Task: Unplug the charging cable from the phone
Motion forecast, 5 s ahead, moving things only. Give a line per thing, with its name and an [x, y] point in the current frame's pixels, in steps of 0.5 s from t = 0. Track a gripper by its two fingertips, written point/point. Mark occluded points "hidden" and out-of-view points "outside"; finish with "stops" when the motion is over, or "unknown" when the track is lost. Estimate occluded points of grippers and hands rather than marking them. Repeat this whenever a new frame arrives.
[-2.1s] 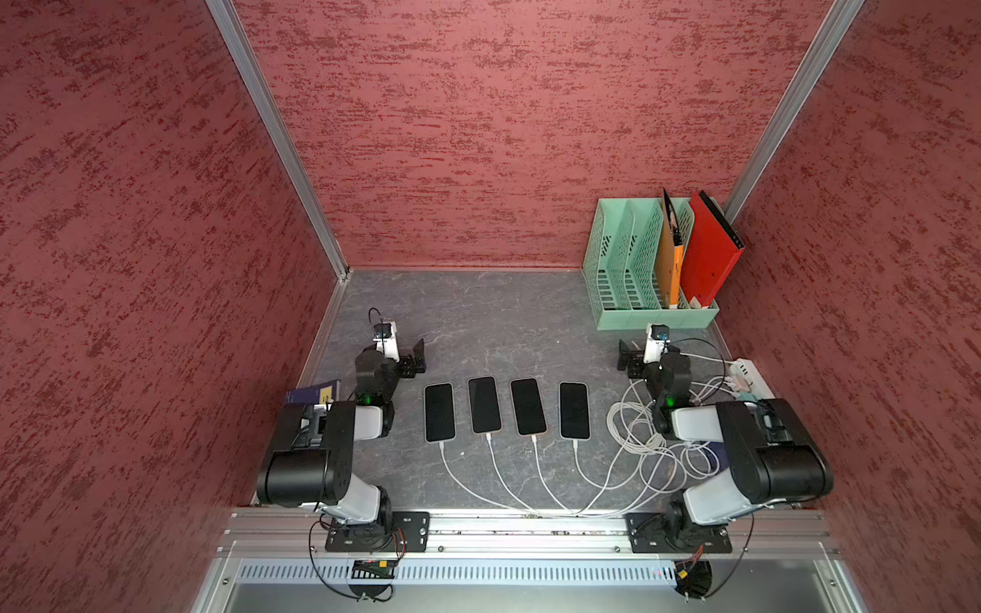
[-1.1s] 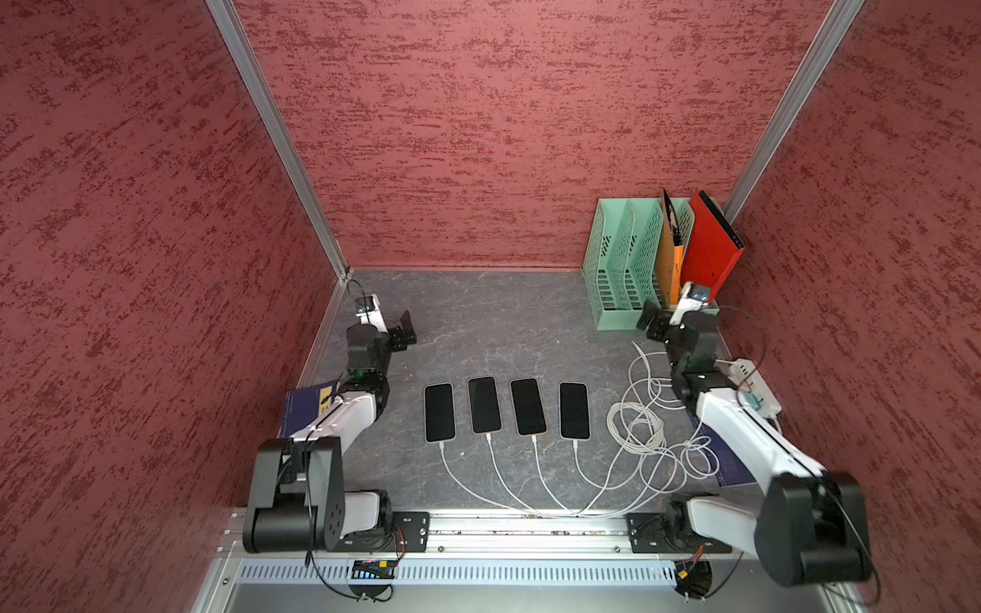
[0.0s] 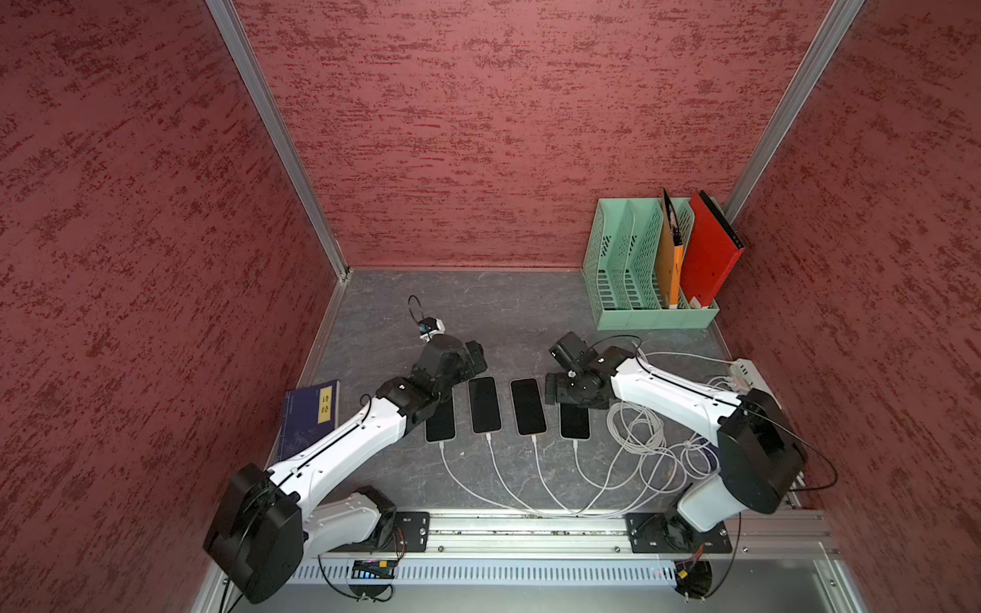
black phone: [575, 411] [575, 411] [575, 411] [575, 411] [575, 411] [575, 411] [575, 411] [575, 411] [573, 400] [576, 391] [579, 389]
robot's left gripper: [448, 362]/[482, 348] [486, 383]/[526, 385] [461, 386]/[500, 382] [465, 395]/[502, 392] [468, 402]/[506, 401] [471, 408]/[509, 409] [472, 410]/[511, 412] [502, 412]/[539, 420] [539, 419]/[572, 429] [567, 431]/[579, 436] [580, 436]/[590, 438]
robot's right gripper: [549, 396]/[586, 399] [551, 401]/[589, 404] [551, 406]/[588, 410] [552, 406]/[589, 410] [554, 407]/[590, 411] [556, 409]/[593, 412] [554, 413]/[590, 416] [559, 413]/[588, 416] [558, 400]/[587, 404] [563, 393]/[592, 398] [566, 390]/[595, 396]

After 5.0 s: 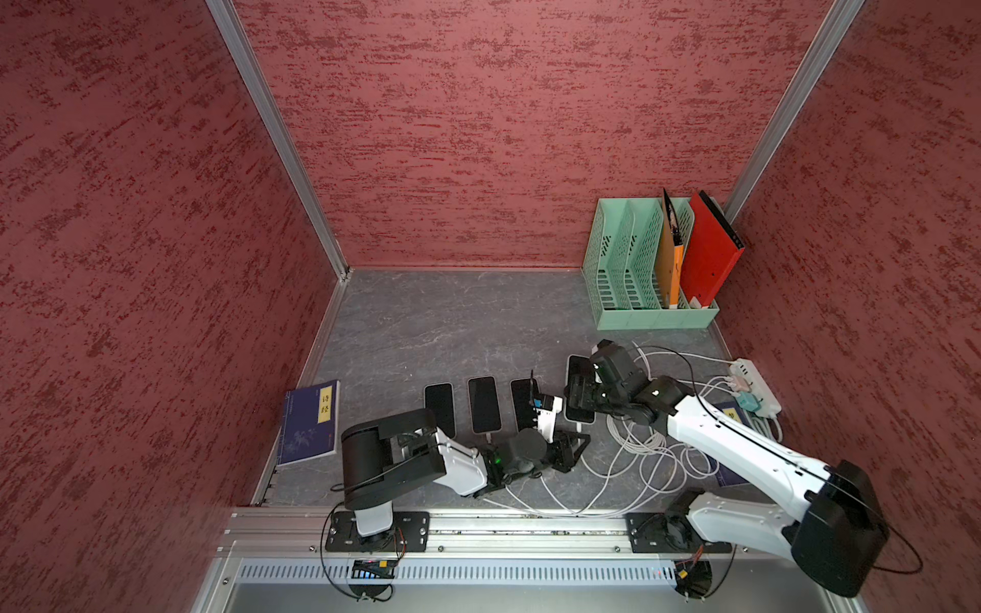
robot's left gripper: [580, 436]/[590, 438] [587, 438]/[589, 438] [593, 449]/[595, 450] [550, 411]/[583, 423] [461, 398]/[492, 395] [474, 407]/[508, 407] [475, 403]/[510, 403] [467, 406]/[503, 401] [466, 412]/[500, 406] [474, 415]/[511, 415] [462, 421]/[500, 418]
robot's right gripper: [566, 390]/[595, 396] [568, 390]/[597, 396] [564, 379]/[593, 384] [568, 378]/[598, 383] [566, 407]/[596, 409] [556, 405]/[592, 408] [558, 391]/[598, 392] [550, 390]/[589, 392] [535, 397]/[574, 397] [511, 399]/[549, 396] [506, 414]/[543, 409]

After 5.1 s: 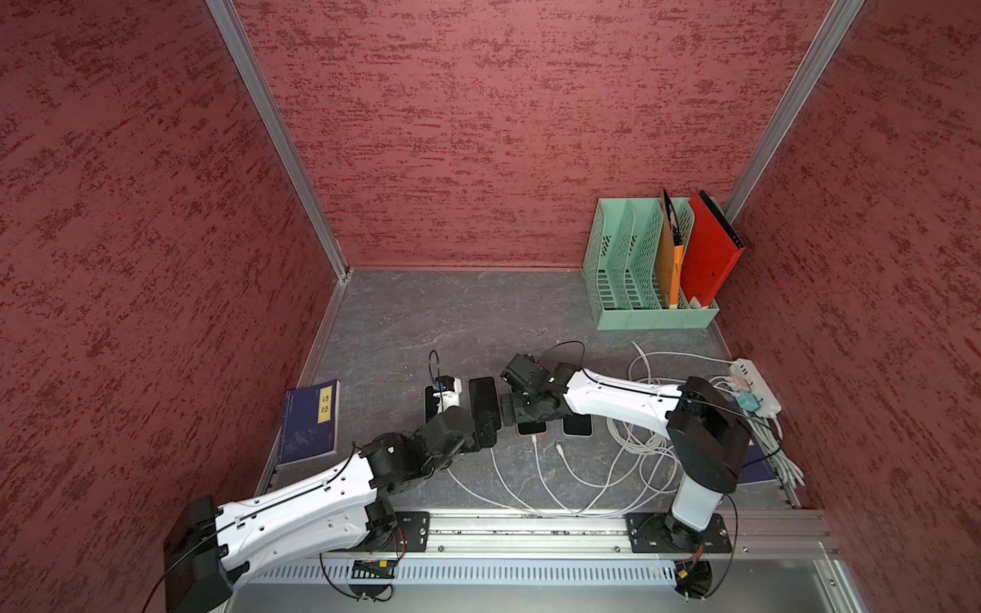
robot's left gripper: [460, 422]/[497, 417] [455, 422]/[490, 415] [457, 420]/[492, 413] [458, 422]/[493, 416] [462, 422]/[498, 416] [469, 423]/[503, 418] [479, 423]/[514, 421] [487, 423]/[517, 421] [503, 426]/[527, 426] [518, 435]/[538, 435] [517, 437]/[533, 434]
robot's right gripper: [507, 414]/[544, 409] [510, 407]/[546, 403] [511, 409]/[546, 405] [511, 410]/[547, 406] [512, 411]/[547, 407] [516, 410]/[544, 407] [516, 410]/[544, 407] [521, 412]/[549, 410] [515, 398]/[543, 399] stops

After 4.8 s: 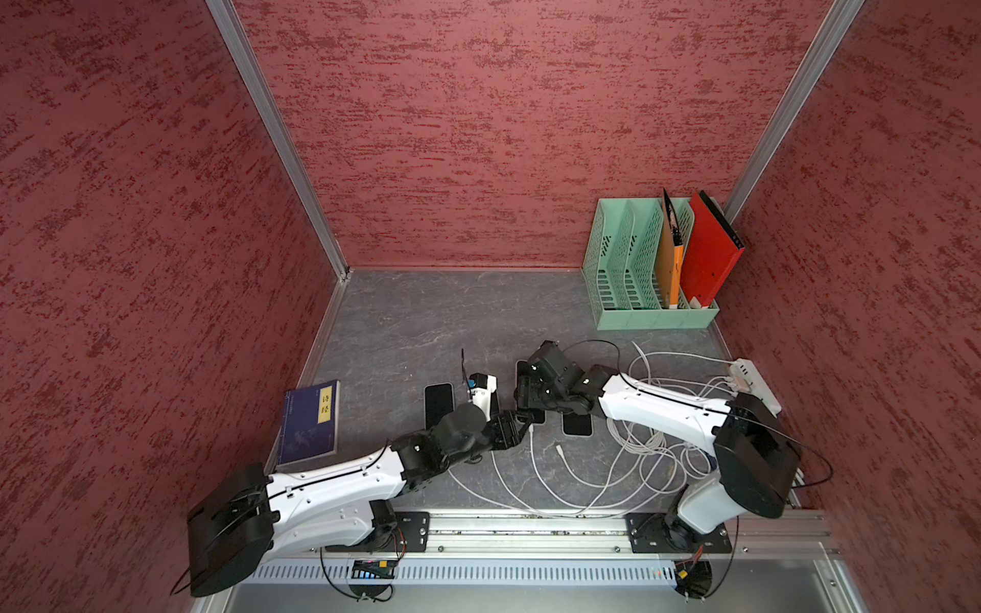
robot's left gripper: [515, 420]/[533, 418] [523, 445]/[536, 442] [531, 446]/[539, 444] [535, 444]/[537, 444] [535, 444]/[537, 444] [536, 444]/[538, 444] [527, 445]/[546, 443] [466, 416]/[498, 407] [447, 424]/[479, 411] stops

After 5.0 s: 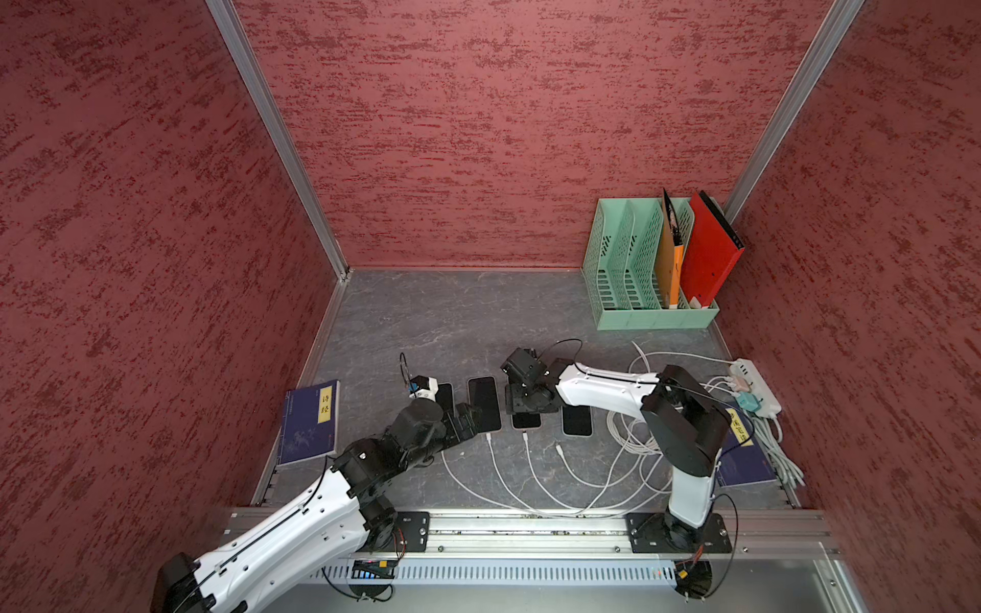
robot's left gripper: [449, 424]/[480, 412] [447, 422]/[477, 406] [449, 407]/[484, 395] [463, 407]/[503, 409] [463, 405]/[504, 409] [457, 406]/[494, 407] [461, 402]/[488, 399] [463, 402]/[500, 400] [478, 396]/[517, 395] [474, 407]/[512, 399] [471, 411]/[508, 401]
robot's right gripper: [510, 404]/[539, 403] [507, 394]/[544, 393] [513, 388]/[553, 387] [543, 389]/[577, 395] [533, 386]/[563, 391] [533, 391]/[563, 395] [543, 393]/[555, 394] [537, 391]/[573, 395] [548, 385]/[584, 392] [540, 389]/[574, 395] [541, 394]/[572, 399]

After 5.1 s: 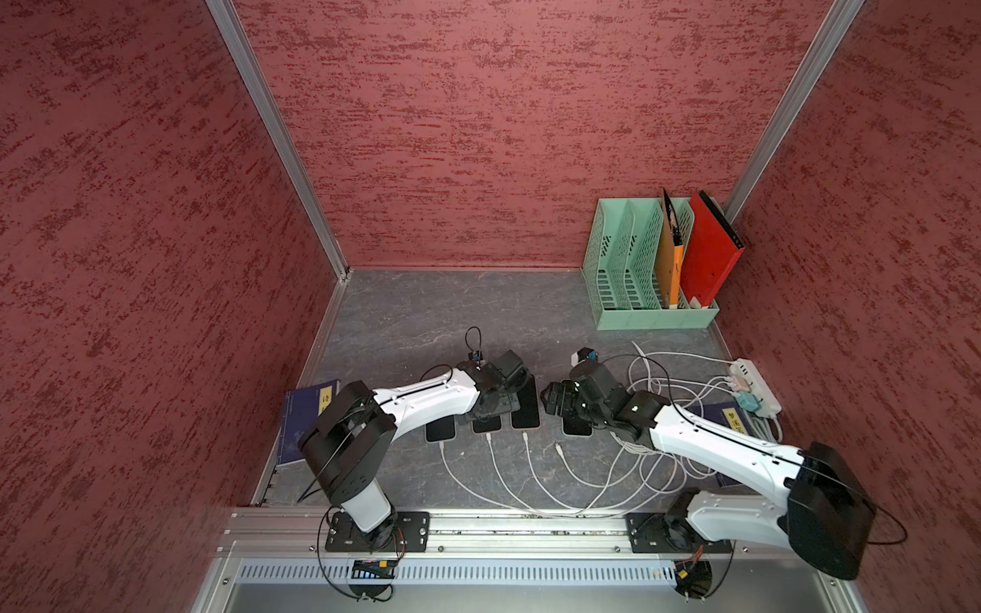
black phone: [484, 405] [484, 405] [484, 405] [484, 405] [484, 405] [489, 403] [492, 400] [494, 395] stops
robot's right gripper: [541, 395]/[572, 400] [542, 396]/[572, 400] [542, 396]/[571, 400] [541, 397]/[569, 401] [532, 401]/[562, 404] [506, 421]/[537, 416] [504, 421]/[532, 416] [485, 443]/[507, 434] [486, 446]/[505, 438] [492, 449]/[508, 443] [495, 447]/[505, 444]

